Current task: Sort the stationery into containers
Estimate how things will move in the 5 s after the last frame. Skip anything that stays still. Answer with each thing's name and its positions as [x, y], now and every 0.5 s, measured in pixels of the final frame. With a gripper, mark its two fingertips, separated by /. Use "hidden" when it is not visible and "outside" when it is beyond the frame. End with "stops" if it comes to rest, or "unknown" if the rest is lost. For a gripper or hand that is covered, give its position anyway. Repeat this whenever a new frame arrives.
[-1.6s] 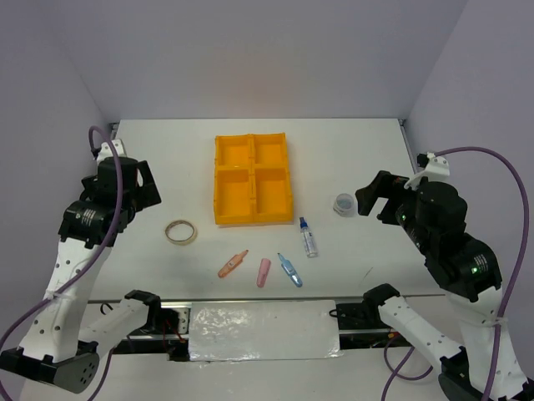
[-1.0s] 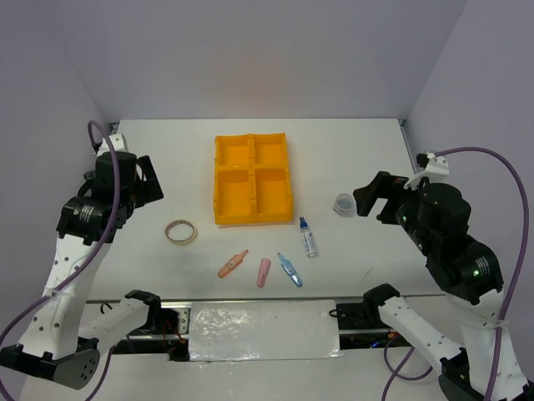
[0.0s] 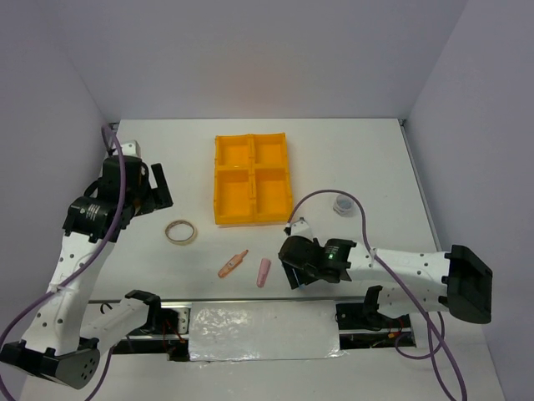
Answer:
blue highlighter: [290, 270] [286, 261] [282, 252] [278, 243] [273, 234] [269, 225] [265, 216] [261, 207] [259, 200] [262, 195] [266, 191]
robot's left gripper: [134, 203]/[167, 195] [138, 203]/[170, 196] [139, 204]/[171, 198] [140, 206]/[172, 200] [192, 191]/[215, 188] [236, 181]/[248, 176] [246, 184]/[254, 180] [254, 181]/[257, 180] [259, 183]/[261, 182] [261, 182]/[262, 181] [260, 179]/[261, 177]
robot's right gripper: [292, 278]/[311, 270] [284, 278]/[301, 269] [289, 276]/[297, 272] [287, 268]/[294, 265] [278, 229]/[285, 226] [272, 210]/[280, 207] [263, 209]/[271, 205] [258, 210]/[266, 206] [261, 210]/[269, 206] [267, 211]/[275, 207] [268, 206]/[275, 202]

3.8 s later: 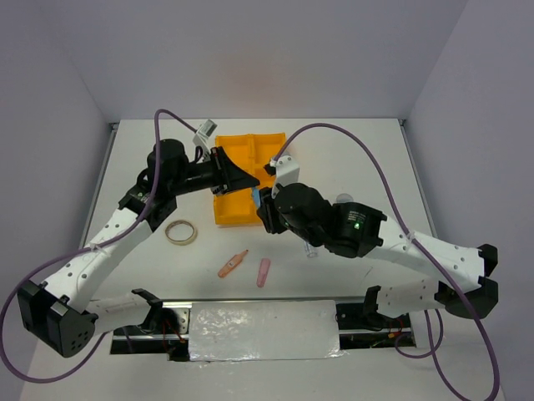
blue highlighter: [258, 201] [261, 197] [264, 193] [268, 188] [271, 184] [274, 180] [278, 175] [281, 171] [284, 167] [288, 162] [291, 158]
robot's left gripper: [258, 182]/[259, 181] [260, 183]/[261, 182] [261, 180]/[262, 179] [261, 178]/[262, 176] [260, 171]/[261, 168] [259, 167]/[260, 165] [255, 159]/[255, 157] [254, 159]/[254, 157] [254, 162]/[254, 160] [254, 163]/[254, 158] [251, 152]/[261, 132]
robot's right gripper: [259, 210]/[267, 206] [265, 212]/[272, 208] [268, 208]/[276, 204] [269, 206]/[276, 201] [261, 204]/[277, 194] [256, 200]/[277, 189] [263, 195]/[273, 200] [271, 178]/[277, 186] [258, 177]/[261, 182] [259, 176]/[260, 178] [272, 175]/[274, 178]

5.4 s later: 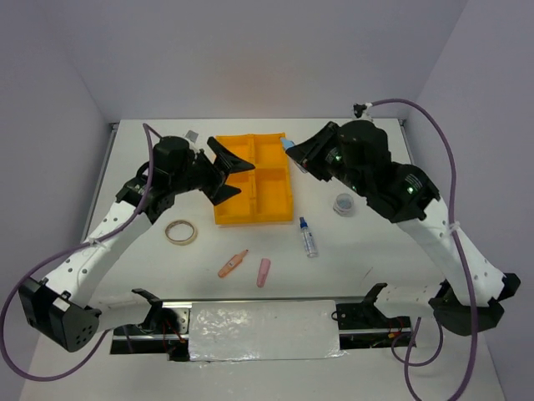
blue highlighter: [294, 155] [291, 157] [289, 159] [286, 161] [284, 163] [281, 165] [279, 167] [276, 169] [273, 171] [271, 173] [268, 175]
robot's left gripper: [241, 189]/[253, 166] [260, 199]/[263, 187] [266, 204]/[268, 182] [263, 192]/[261, 168] [262, 185]/[260, 166] [264, 186]/[263, 161] [264, 189]/[263, 163] [265, 178]/[263, 162] [266, 182]/[264, 160] [265, 176]/[262, 156] [263, 170]/[260, 158]
robot's right gripper: [290, 151]/[294, 154] [278, 160]/[283, 163] [270, 163]/[275, 165] [268, 174]/[272, 176] [264, 178]/[269, 180] [266, 176]/[270, 178] [262, 172]/[266, 174] stops

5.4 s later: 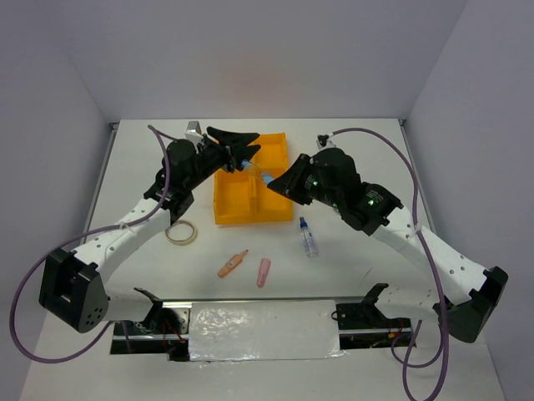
blue highlighter: [266, 177] [266, 176] [266, 176] [265, 175] [265, 175] [265, 174] [264, 172] [263, 170] [263, 168] [263, 167] [260, 165]
robot's left gripper: [259, 146]/[258, 134] [258, 152]/[258, 139] [257, 157]/[259, 145] [258, 155]/[259, 151] [256, 153]/[257, 150] [254, 151]/[255, 147] [254, 147]/[254, 144] [253, 144]/[253, 141] [253, 142]/[253, 139] [256, 144]/[256, 141] [258, 146]/[257, 143]
robot's right gripper: [270, 185]/[273, 187] [271, 184]/[274, 186] [273, 183]/[276, 185] [272, 183]/[275, 185] [271, 183]/[274, 184] [269, 182]/[272, 182] [268, 180]/[271, 181] [268, 177]/[270, 177] [267, 174]/[269, 174] stops

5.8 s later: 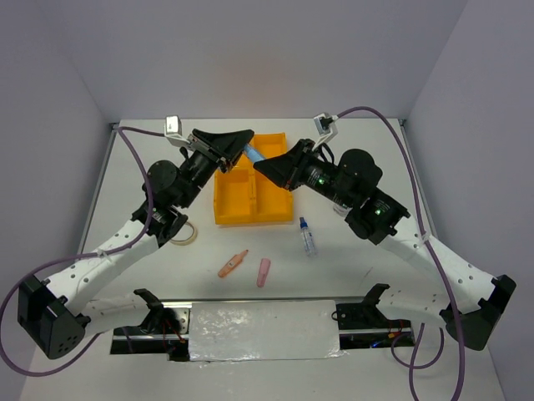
blue highlighter: [255, 157] [251, 160] [252, 175] [265, 164] [273, 179] [269, 187] [265, 195] [262, 202] stops
pink highlighter: [264, 272] [264, 272] [264, 272] [264, 272] [264, 272] [264, 272] [264, 272] [264, 272] [263, 273] [262, 267] [265, 227]
robot's left gripper: [255, 136]/[255, 134] [252, 137]/[252, 135] [256, 164]/[271, 152] [213, 174]/[235, 156] [174, 204]/[198, 188] [173, 215]/[200, 202] [175, 216]/[203, 206] [167, 206]/[197, 198] [169, 208]/[200, 203] [171, 213]/[202, 209] [174, 220]/[203, 218]
robot's right gripper: [254, 163]/[257, 162] [248, 167]/[250, 166] [249, 179]/[252, 177] [265, 175]/[268, 175] [272, 187]/[276, 187] [268, 193]/[272, 193] [261, 182]/[276, 185] [256, 245]/[277, 245] [260, 259]/[277, 259] [259, 269]/[267, 269] [262, 226]/[269, 226]

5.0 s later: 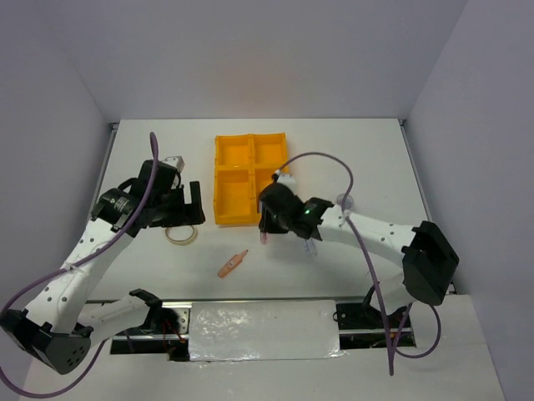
pink highlighter: [264, 229] [269, 195] [271, 191] [276, 190] stops
orange highlighter: [233, 264] [233, 264] [233, 264] [233, 264] [233, 264] [237, 263] [245, 261] [259, 242] [262, 236] [265, 230] [271, 213]
robot's left gripper: [174, 220]/[203, 218] [173, 229]/[202, 226] [182, 231]/[209, 230] [207, 243]/[234, 248] [213, 257]/[239, 261] [231, 264]/[245, 267] [239, 270]/[247, 272] [257, 234]/[265, 237] [262, 228]/[269, 233] [262, 228]/[270, 232] [254, 217]/[280, 230]
robot's right gripper: [262, 226]/[270, 226] [265, 178]/[272, 177] [260, 180]/[276, 178] [267, 176]/[283, 173] [282, 191]/[297, 186] [285, 195]/[300, 189] [288, 194]/[304, 190] [281, 201]/[295, 205] [262, 216]/[273, 218] [266, 212]/[269, 213] [264, 208]/[265, 208]

